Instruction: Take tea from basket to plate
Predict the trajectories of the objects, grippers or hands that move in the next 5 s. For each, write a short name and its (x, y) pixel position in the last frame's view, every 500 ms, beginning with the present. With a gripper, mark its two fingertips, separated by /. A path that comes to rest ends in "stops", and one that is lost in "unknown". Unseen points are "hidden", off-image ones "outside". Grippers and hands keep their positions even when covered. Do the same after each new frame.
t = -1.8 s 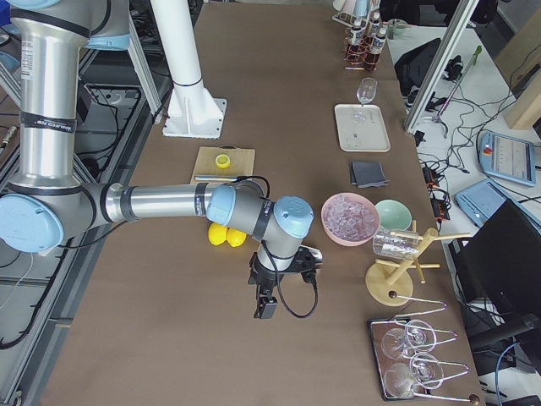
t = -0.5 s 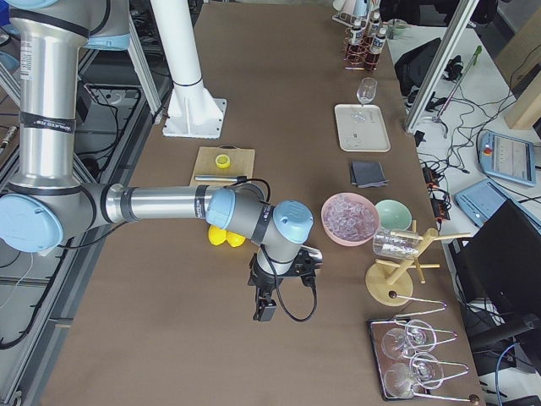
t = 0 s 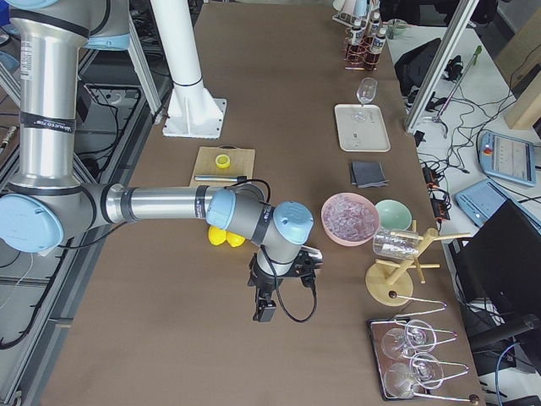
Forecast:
copper wire basket: (362, 49) (362, 45) (363, 41) (363, 37) (343, 29) (326, 30) (310, 52) (295, 76) (287, 88) (280, 99) (278, 104)
tea bottle: (375, 49) (376, 45) (377, 40) (377, 36) (357, 30) (339, 32) (323, 55) (308, 80) (299, 93) (291, 105) (290, 109)
tea bottle: (354, 42) (356, 38) (357, 34) (358, 29) (337, 21) (319, 23) (304, 44) (289, 68) (280, 80) (272, 91) (270, 95)
tea bottle: (371, 35) (372, 31) (373, 28) (373, 24) (354, 17) (335, 18) (322, 37) (309, 59) (302, 71) (295, 82) (292, 86)
right gripper: (261, 321)/(263, 315) (261, 321)/(263, 314) (261, 321)/(262, 314) (260, 321)/(262, 314) (263, 319)/(265, 312) (259, 316)/(261, 309) (261, 312)/(263, 305) (264, 308)/(265, 301) (285, 286)/(287, 279) (305, 263)/(306, 255) (311, 223)/(313, 216)
left gripper: outside outside outside outside outside outside outside (301, 23)/(306, 23) (292, 36)/(297, 36) (283, 49)/(288, 49) (281, 52)/(286, 52)

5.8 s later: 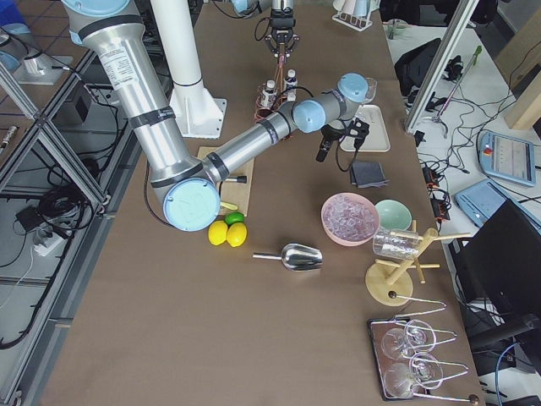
copper wire basket: (276, 110) (276, 111) (276, 112) (276, 113) (276, 113) (276, 113) (276, 113) (276, 112) (276, 111) (278, 109) (291, 96)
tea bottle: (287, 115) (287, 116) (287, 116) (287, 117) (287, 117) (288, 115) (288, 112) (305, 107) (326, 102) (346, 98) (352, 109)
tea bottle: (266, 102) (267, 103) (267, 104) (267, 105) (267, 105) (267, 105) (267, 105) (268, 104) (268, 103) (270, 101) (284, 86)
right gripper: (320, 162)/(323, 154) (309, 141)/(313, 134) (299, 121)/(303, 113) (292, 106)/(295, 98) (290, 104)/(294, 97) (290, 101)/(293, 95) (291, 99)/(293, 93) (308, 93)/(311, 87) (330, 86)/(333, 81) (350, 81)/(353, 76) (356, 92)/(359, 86)
left gripper: (279, 58)/(284, 58) (280, 58)/(285, 58) (281, 57)/(286, 57) (281, 57)/(287, 57) (281, 57)/(287, 57) (281, 58)/(287, 58) (281, 58)/(287, 58) (282, 57)/(287, 57) (282, 57)/(287, 57) (284, 55)/(289, 55) (296, 40)/(301, 40)

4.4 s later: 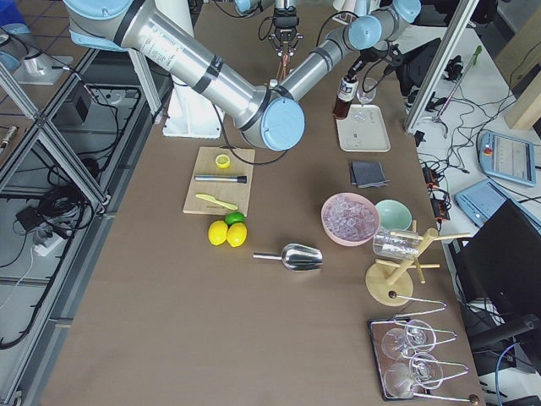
copper wire basket: (276, 111) (290, 98) (303, 85) (315, 63) (324, 45) (332, 36) (340, 28) (347, 27) (353, 32) (360, 36) (363, 39)
tea bottle: (345, 97) (352, 107) (358, 118) (362, 121) stops
tea bottle: (269, 102) (282, 88) (295, 74) (307, 53) (316, 36) (325, 27) (333, 18) (341, 17) (348, 22) (355, 27) (357, 30)
tea bottle: hidden hidden (320, 60) (324, 46) (333, 29) (341, 21) (350, 14) (357, 13) (364, 18) (371, 24) (373, 28)
right gripper: (349, 79)/(353, 74) (355, 90)/(358, 85) (362, 101)/(364, 96) (364, 108)/(367, 100) (359, 121)/(363, 111) (351, 142)/(354, 132) (343, 162)/(346, 154) (325, 202)/(327, 195) (300, 258)/(301, 251) (287, 293)/(288, 287) (283, 305)/(285, 298)
left gripper: (282, 57)/(287, 57) (294, 42)/(299, 42) (306, 27)/(311, 27) outside outside outside outside outside outside outside outside

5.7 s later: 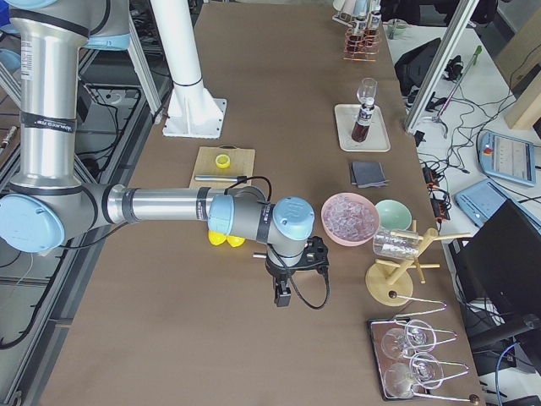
right gripper: (281, 307)/(283, 300) (277, 308)/(279, 301) (273, 308)/(275, 302) (270, 309)/(272, 302) stops

